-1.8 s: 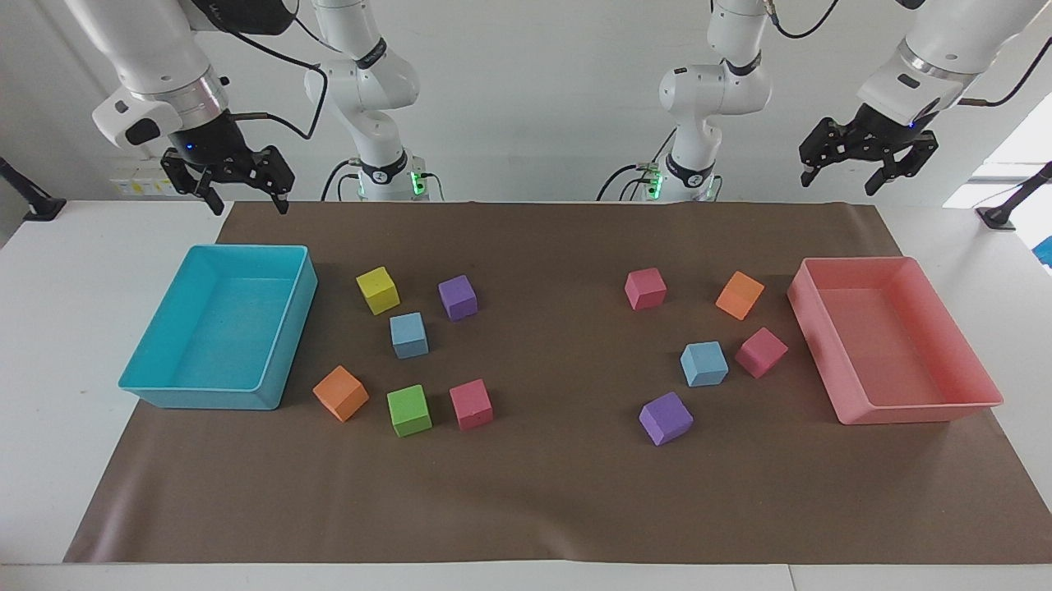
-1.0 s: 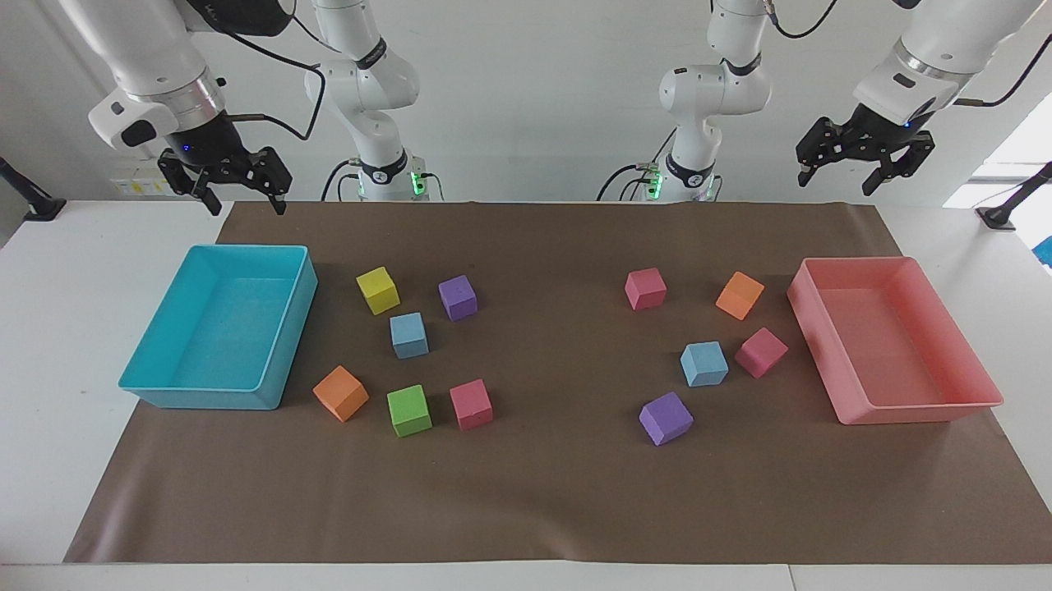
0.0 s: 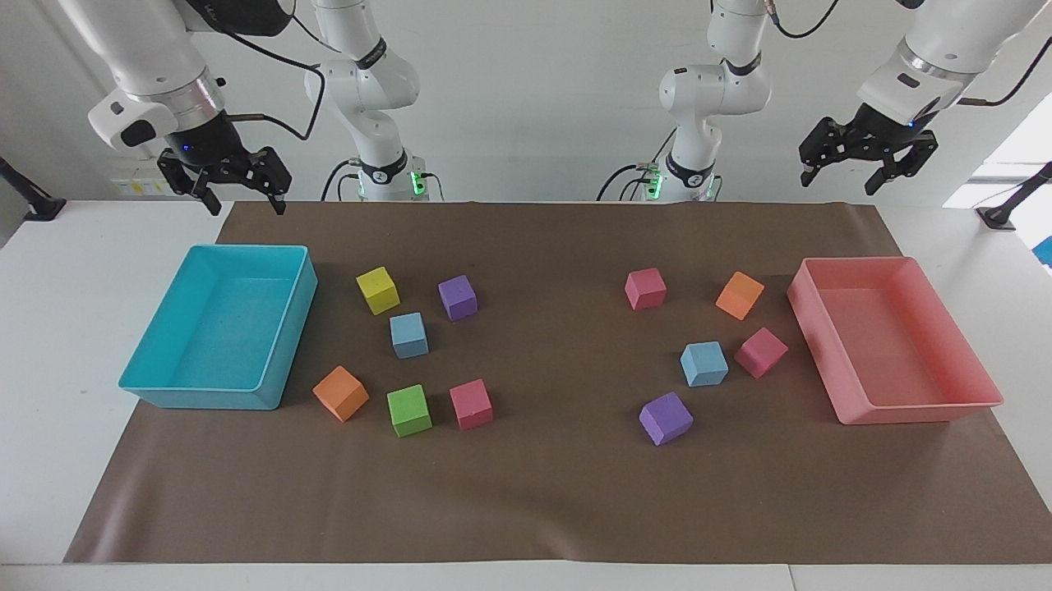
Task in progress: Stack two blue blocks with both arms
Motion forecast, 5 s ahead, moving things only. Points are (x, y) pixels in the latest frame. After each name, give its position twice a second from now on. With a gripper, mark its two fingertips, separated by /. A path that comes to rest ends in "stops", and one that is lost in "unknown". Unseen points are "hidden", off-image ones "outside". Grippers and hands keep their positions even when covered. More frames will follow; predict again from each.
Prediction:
robot's right gripper: (219, 211)/(279, 211) (219, 211)/(278, 211) (218, 211)/(278, 211) (218, 211)/(278, 211) (218, 211)/(278, 211) (218, 211)/(278, 211) (218, 211)/(278, 211) (244, 228)/(305, 225) (336, 282)/(390, 279) (367, 315)/(415, 313) (377, 332)/(423, 329)

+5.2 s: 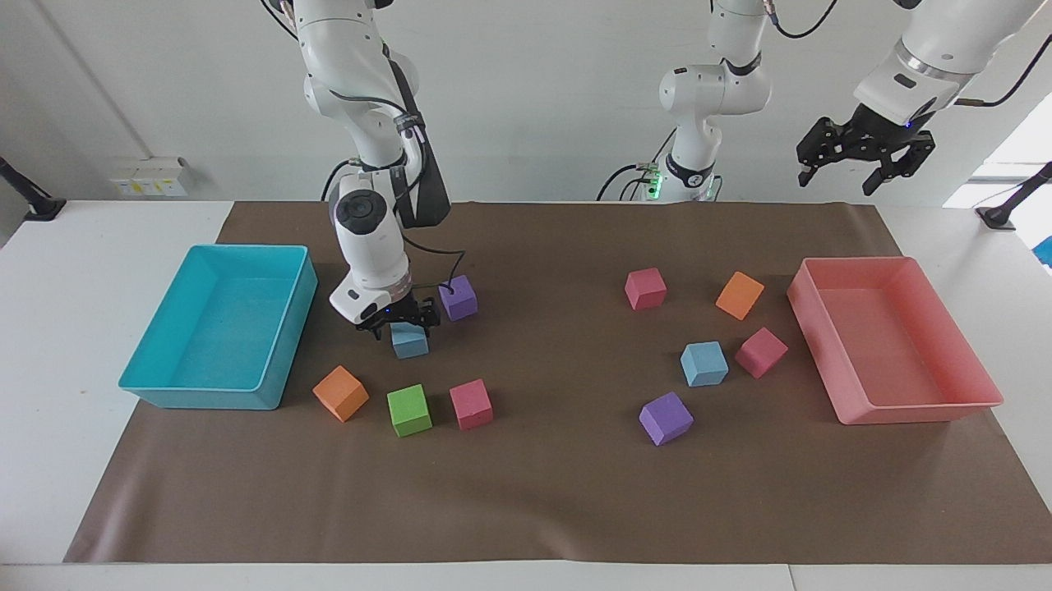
blue block: (408, 335) (409, 336) (411, 339) (405, 318) (443, 322) (505, 339) (533, 341) (541, 337) stops
robot's right gripper: (380, 337)/(425, 335) (385, 340)/(428, 337) (398, 344)/(425, 342) (393, 319)/(421, 317) (422, 322)/(451, 320) (496, 341)/(523, 343) (518, 344)/(545, 346) (527, 341)/(554, 343) stops

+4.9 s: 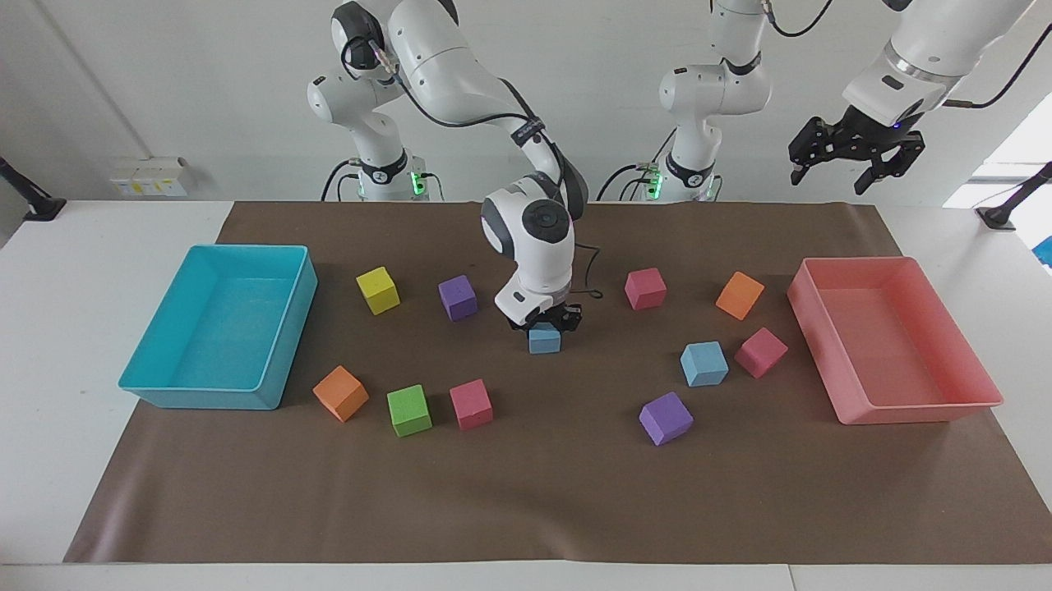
robot's left gripper: (799, 181)/(859, 188) (798, 180)/(857, 188) (795, 183)/(854, 191) (779, 197)/(837, 207) (757, 228)/(815, 239) (745, 251)/(801, 262) (730, 253)/(786, 263) (717, 292)/(770, 301) (701, 336)/(750, 341) (698, 356)/(746, 360) (695, 360)/(742, 364)
robot's right gripper: (530, 337)/(555, 338) (529, 337)/(555, 339) (520, 335)/(564, 337) (513, 326)/(560, 328) (519, 322)/(565, 317) (511, 337)/(542, 326) (518, 339)/(518, 339) stops

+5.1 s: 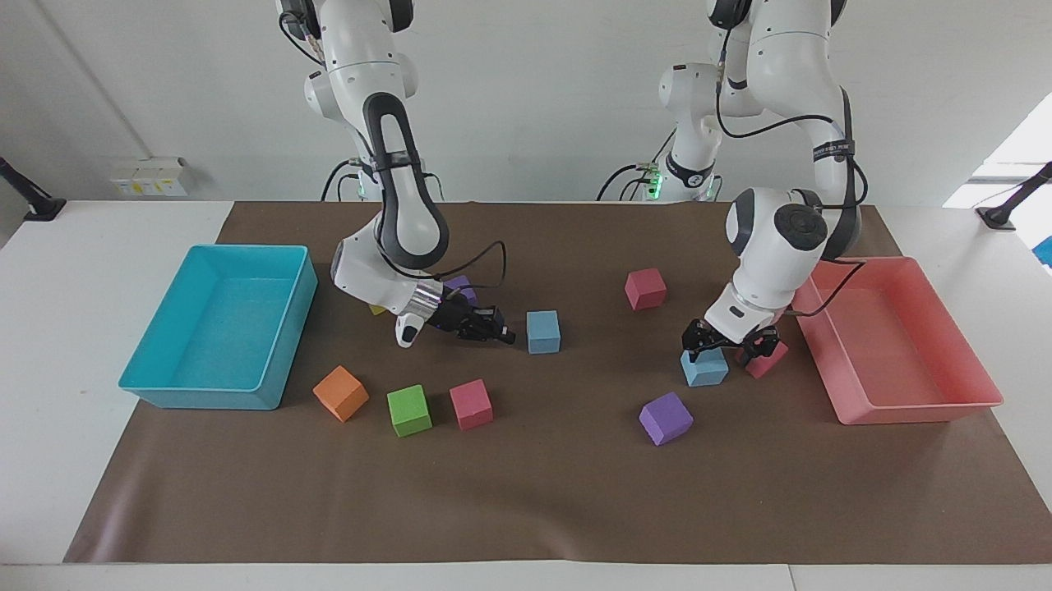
blue block: (703, 363) (704, 363) (706, 363) (708, 364) (717, 349) (727, 312) (726, 292) (716, 287) (680, 288) (615, 298) (570, 305)
robot's left gripper: (695, 361)/(742, 365) (688, 364)/(733, 367) (691, 367)/(728, 370) (695, 368)/(724, 370) (703, 358)/(733, 360) (714, 310)/(746, 313) (707, 294)/(738, 296) (709, 288)/(741, 290) (670, 286)/(701, 289) (599, 301)/(628, 303) (551, 311)/(580, 312)

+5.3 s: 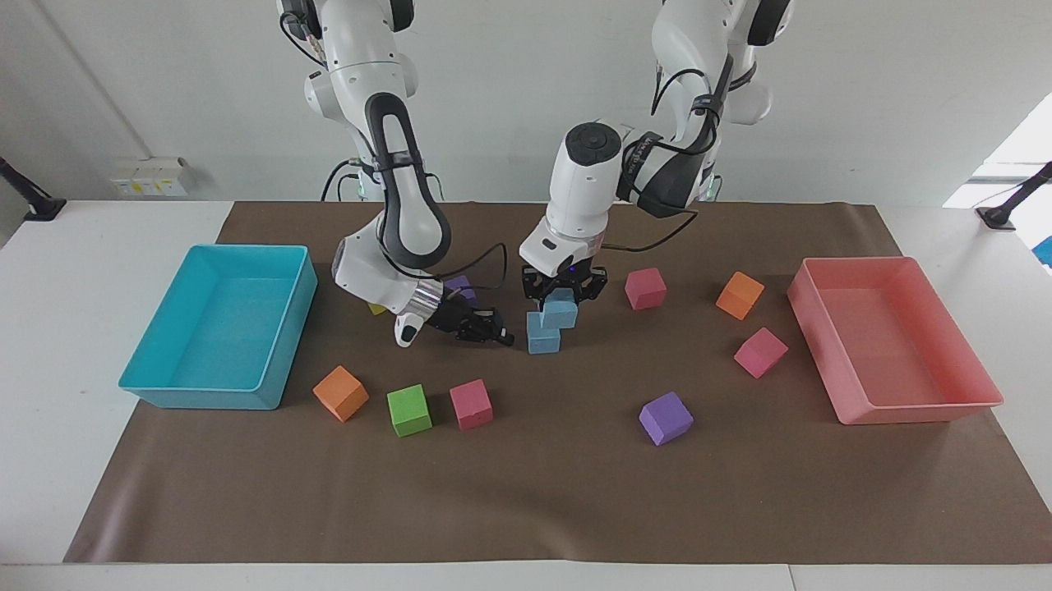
robot's left gripper: (542, 310)/(571, 311) (532, 316)/(560, 316) (530, 320)/(557, 320) (530, 322)/(558, 322) (532, 323)/(559, 323) (531, 323)/(558, 323) (531, 323)/(558, 322) (530, 322)/(558, 322) (528, 322)/(561, 321) (522, 319)/(567, 319) (522, 311)/(568, 311)

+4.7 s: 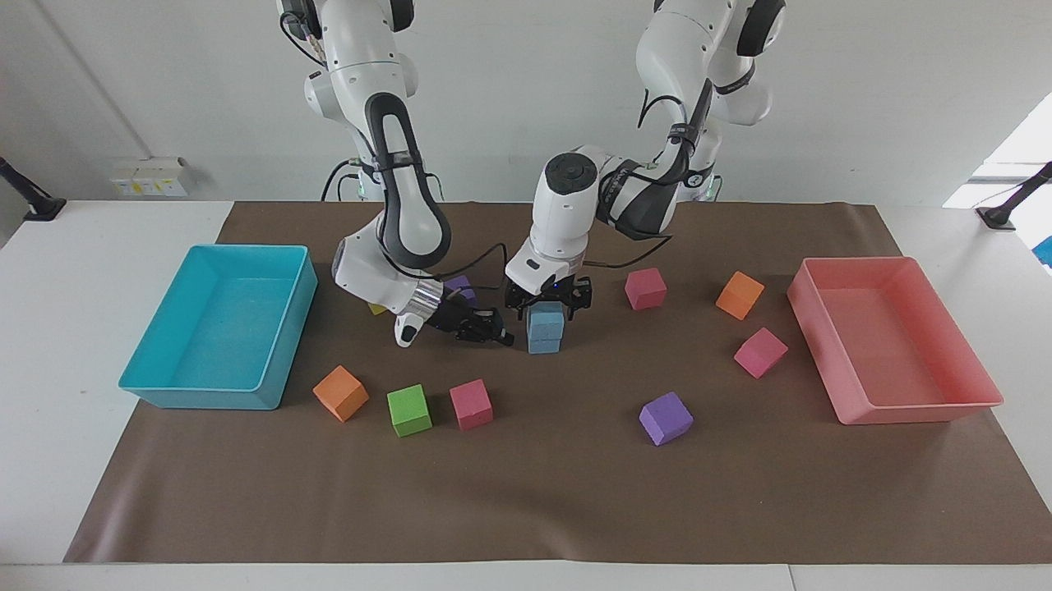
robot's left gripper: (522, 319)/(567, 319) (536, 290)/(584, 289) (619, 260)/(669, 261) (716, 244)/(772, 250) (768, 211)/(829, 219) (764, 202)/(826, 211) (757, 185)/(816, 194) (761, 186)/(821, 195) (768, 188)/(827, 195) stops
robot's right gripper: (511, 343)/(511, 343) (511, 343)/(511, 343) (510, 344)/(511, 343) (490, 350)/(510, 338) (462, 348)/(493, 333) (424, 340)/(467, 330) (355, 319)/(403, 312) (292, 299)/(343, 296) (241, 247)/(296, 247) (226, 221)/(285, 221) (216, 220)/(275, 221)

